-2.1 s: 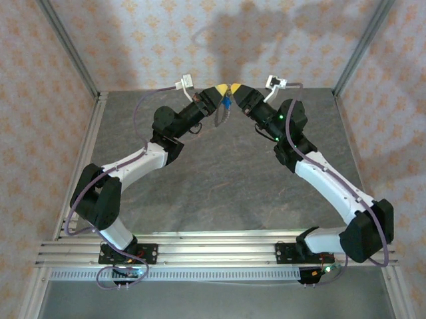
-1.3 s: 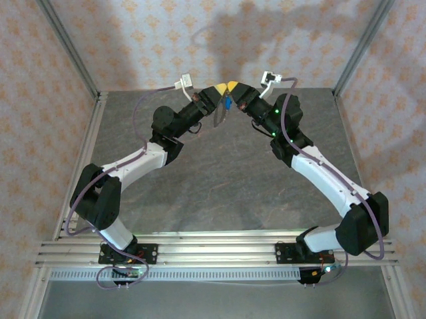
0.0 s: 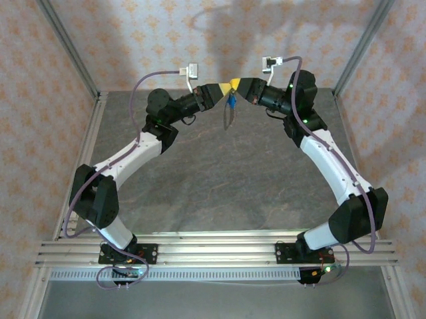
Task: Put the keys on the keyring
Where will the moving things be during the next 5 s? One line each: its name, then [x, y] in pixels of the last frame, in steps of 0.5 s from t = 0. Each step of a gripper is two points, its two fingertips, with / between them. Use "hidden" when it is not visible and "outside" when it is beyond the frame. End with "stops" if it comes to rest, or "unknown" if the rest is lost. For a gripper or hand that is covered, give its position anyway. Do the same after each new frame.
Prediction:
large metal keyring: [229, 111] [230, 112] [231, 112] [231, 112] [229, 109] [226, 105] [226, 105] [224, 104] [222, 102] [219, 99] [221, 103]
blue-headed key: [232, 100] [233, 101] [234, 102] [235, 103] [232, 99] [232, 95] [233, 94] [231, 94] [229, 96] [223, 96] [226, 98]
robot's right gripper: [232, 82]/[232, 82] [231, 84]/[231, 84] [231, 87]/[231, 87] [231, 87]/[234, 87] [248, 96]/[253, 97] [236, 104]/[243, 105] [233, 96]/[240, 96] [229, 100]/[229, 100] [222, 103]/[222, 103] [220, 104]/[220, 104] [218, 103]/[220, 103]

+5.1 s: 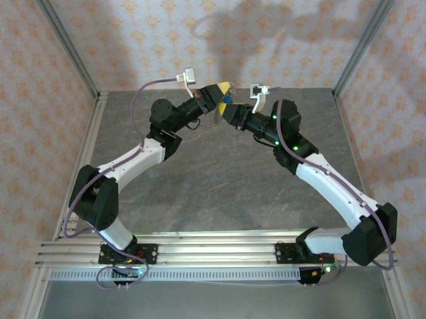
large metal keyring: [222, 104] [223, 105] [224, 107] [228, 109] [227, 109] [231, 110] stops
blue-headed key: [228, 99] [228, 100] [228, 100] [231, 102] [234, 102] [237, 101] [238, 100] stops
robot's left gripper: [228, 84]/[228, 84] [226, 85]/[226, 85] [226, 85]/[226, 85] [229, 87]/[229, 87] [229, 87]/[229, 87] [228, 88]/[231, 86] [226, 81]/[228, 81] [230, 85]/[232, 86] [232, 85]/[233, 85] [235, 84]/[235, 84] [236, 85]/[236, 85]
robot's right gripper: [221, 105]/[225, 105] [248, 95]/[253, 96] [241, 83]/[244, 86] [236, 83]/[237, 86] [234, 84]/[234, 84] [243, 77]/[243, 78] [237, 77]/[237, 77] [235, 80]/[235, 80] [235, 81]/[235, 81] [236, 81]/[236, 81] [238, 79]/[240, 82]

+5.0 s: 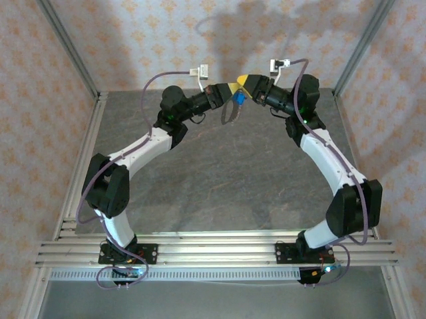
large metal keyring: [231, 108] [229, 104] [229, 104] [228, 101] [228, 100] [229, 103] [227, 101] stops
blue-headed key: [240, 98] [235, 93] [233, 93] [231, 92] stops
robot's left gripper: [237, 85]/[237, 85] [233, 82]/[233, 82] [233, 80]/[233, 80] [232, 79]/[232, 79] [231, 78]/[231, 78] stops
robot's right gripper: [238, 79]/[240, 82] [247, 86]/[250, 89] [236, 94]/[241, 95] [235, 96]/[235, 96] [215, 107]/[215, 107] [235, 107]/[238, 107] [248, 88]/[251, 90] [242, 80]/[244, 83] [236, 80]/[238, 83] [235, 81]/[237, 83] [234, 85]/[235, 87]

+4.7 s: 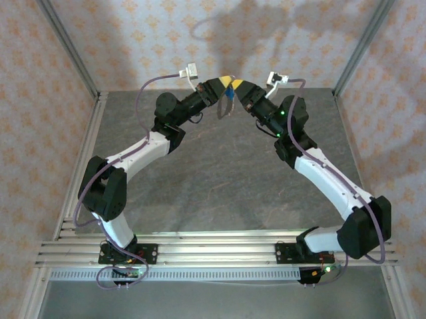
large metal keyring: [226, 100] [226, 101] [227, 98] [227, 99] [229, 102] [232, 105] [239, 107] [246, 109] [230, 111] stops
blue-headed key: [230, 92] [229, 93] [230, 89] [231, 89] [233, 91] [237, 92] [242, 95] [247, 98] [236, 99] [235, 96] [235, 95]
robot's left gripper: [229, 78]/[229, 78] [228, 77]/[228, 77] [227, 76]/[227, 76] [229, 78]/[229, 78] [231, 80]/[231, 80] [231, 80]/[231, 80] [233, 86]/[234, 85] [218, 76]/[223, 73] [219, 81]/[224, 81] [218, 86]/[224, 86] [217, 89]/[223, 89]
robot's right gripper: [234, 82]/[236, 84] [233, 85]/[234, 87] [232, 79]/[234, 81] [241, 73]/[244, 77] [239, 74]/[241, 77] [234, 76]/[235, 78] [239, 82]/[239, 82] [248, 85]/[248, 85] [236, 87]/[236, 87] [234, 78]/[234, 78] [232, 89]/[232, 89]

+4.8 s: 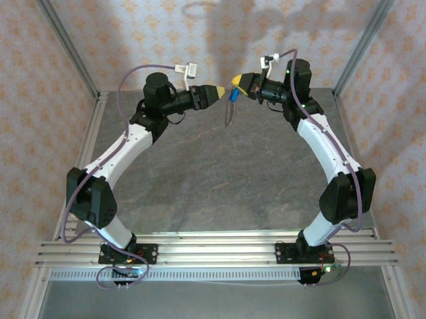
large metal keyring: [230, 108] [231, 108] [232, 108] [233, 107] [232, 106] [233, 105] [234, 105] [235, 104] stops
robot's left gripper: [217, 90]/[223, 90] [217, 86]/[222, 85] [220, 74]/[224, 75] [224, 75]/[226, 75] [227, 77]/[228, 77] [231, 82]/[232, 82] [233, 83]/[233, 83] stops
robot's right gripper: [233, 82]/[233, 82] [235, 86]/[235, 86] [236, 82]/[236, 82] [235, 82]/[235, 82] [234, 81]/[234, 81] [235, 80]/[235, 80] [235, 80]/[235, 80] [236, 79]/[236, 79] [240, 78]/[240, 80] [244, 76]/[244, 78] [243, 75]/[243, 77]

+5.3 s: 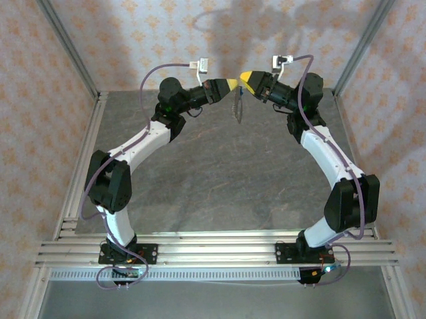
large metal keyring: [238, 104] [239, 104] [238, 103] [238, 104] [237, 104] [237, 103] [240, 102] [240, 100] [230, 88] stops
blue-headed key: [241, 91] [242, 91] [243, 90] [243, 91] [242, 92] [241, 92] [242, 92] [244, 89] [233, 79] stops
robot's left gripper: [236, 82]/[236, 82] [236, 81]/[236, 81] [236, 81]/[236, 81] [236, 81]/[236, 81] [236, 81]/[236, 81] [238, 79]/[238, 79] [239, 78]/[239, 78] [241, 80]/[241, 80] [227, 64]/[227, 64] stops
robot's right gripper: [241, 76]/[241, 78] [254, 75]/[255, 77] [243, 77]/[243, 80] [241, 79]/[241, 81] [240, 80]/[240, 80] [241, 80]/[241, 80] [241, 80]/[241, 80] [250, 76]/[251, 81] [251, 81]/[257, 85] [234, 91]/[242, 91] [231, 81]/[240, 81]

